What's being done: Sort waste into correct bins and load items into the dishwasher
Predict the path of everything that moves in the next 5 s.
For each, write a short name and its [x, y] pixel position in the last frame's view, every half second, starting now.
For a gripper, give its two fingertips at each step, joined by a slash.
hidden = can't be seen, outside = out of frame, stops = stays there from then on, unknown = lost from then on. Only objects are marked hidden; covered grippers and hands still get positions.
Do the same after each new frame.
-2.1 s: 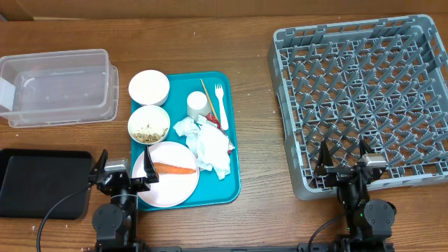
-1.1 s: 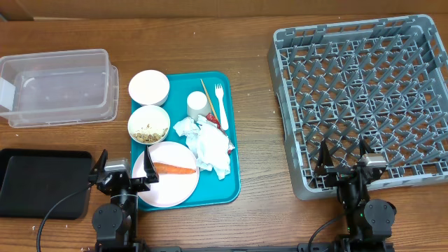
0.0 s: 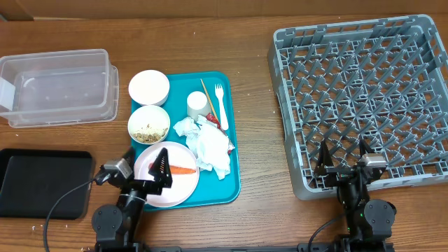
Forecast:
orange carrot: [173, 169] [173, 169] [173, 169] [173, 169] [173, 169] [173, 169] [173, 171] [172, 175] [172, 179] [163, 176] [120, 171]
robot's left gripper: [135, 149]/[164, 149] [155, 150]/[179, 161] [137, 154]/[168, 147] [138, 201]/[144, 160] [152, 183]/[162, 148] [159, 182]/[173, 151] [160, 190]/[172, 159] [161, 192]/[166, 171] [162, 184]/[165, 175] [165, 187]/[167, 180] [96, 176]/[97, 168]

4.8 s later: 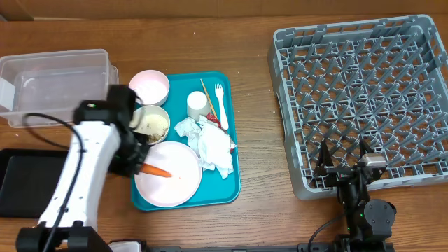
orange carrot: [149, 169] [77, 175] [47, 182] stops
rice and food scraps: [149, 131] [149, 131] [149, 131] [149, 131] [149, 131] [149, 131] [149, 131] [149, 131] [149, 132] [148, 131] [144, 123]
robot's left gripper: [139, 173]/[142, 166] [48, 190]/[46, 183] [30, 196]/[31, 178] [54, 131]/[59, 105] [146, 107]/[180, 99] [150, 122]/[181, 118] [157, 127]/[179, 125] [161, 126]/[175, 125] [165, 126]/[171, 126] [168, 125]/[168, 125] [165, 114]/[165, 114]

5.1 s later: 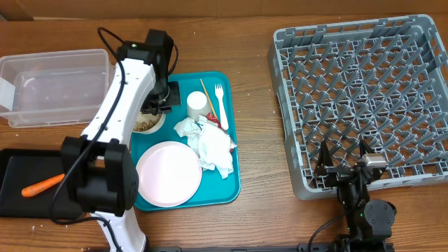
white bowl: [145, 114] [90, 127] [58, 158] [50, 161] [47, 161] [45, 159] [43, 155] [39, 156] [41, 144] [76, 122] [157, 109]
rice and food scraps: [143, 121] [86, 133] [57, 165] [50, 173] [50, 187] stops
robot's left gripper: [165, 112]/[165, 112] [109, 112]/[110, 112] [64, 135]/[64, 135] [43, 145]/[43, 145] [29, 154]/[29, 154] [32, 148]/[32, 148] [26, 144]/[26, 144] [21, 150]/[21, 150] [25, 145]/[24, 145] [103, 90]/[103, 90] [178, 105]/[178, 105]

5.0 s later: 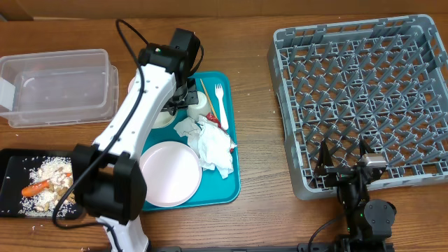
white bowl: [157, 109] [154, 123] stops
crumpled white napkin: [209, 144] [209, 144] [209, 144] [209, 144] [209, 144] [207, 148] [179, 126] [145, 99] [67, 74] [62, 97] [62, 97]
red snack wrapper: [218, 134] [218, 134] [218, 134] [218, 134] [218, 134] [218, 136] [216, 139] [215, 142] stops
robot's left gripper: [178, 105]/[178, 105] [170, 114]/[174, 114] [164, 115]/[174, 114] [199, 122]/[230, 122] [196, 143]/[225, 143] [207, 147]/[207, 147] [204, 136]/[204, 136] [149, 105]/[149, 104] [44, 77]/[48, 73] [69, 65]/[83, 47] [185, 124]/[206, 120]

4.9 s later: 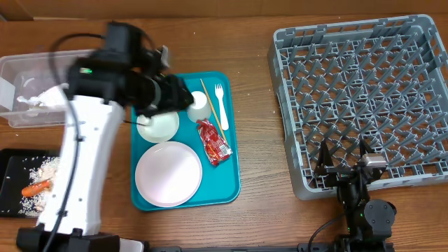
red snack wrapper: [214, 142] hidden [214, 142] [214, 142] [214, 142] [214, 142] [215, 144] [183, 111] [113, 68] [87, 94] hidden
robot's left gripper: [175, 105]/[193, 101] [206, 163]/[226, 156] [200, 146]/[218, 138] [191, 141]/[209, 134] [200, 142]/[211, 138] [201, 144]/[211, 141] [206, 143]/[206, 143] [205, 130]/[205, 130] [94, 74]/[94, 74] [55, 92]/[76, 61] [114, 89]/[114, 88]

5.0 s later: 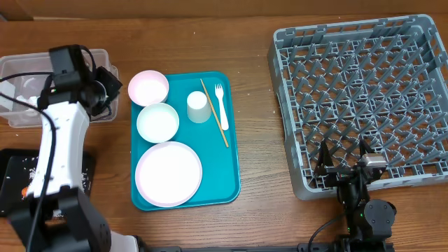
crumpled white napkin: [62, 97] [61, 98] [59, 99] [57, 99] [53, 96] [50, 93] [48, 91] stops
robot's left gripper: [114, 89]/[114, 88] [101, 95]/[101, 95] [100, 98]/[100, 98] [88, 97]/[89, 96] [69, 102]/[82, 91] [72, 98]/[85, 87] [46, 109]/[74, 87] [30, 80]/[60, 54] [61, 103]/[91, 77] [127, 120]/[155, 101] [83, 154]/[105, 119]

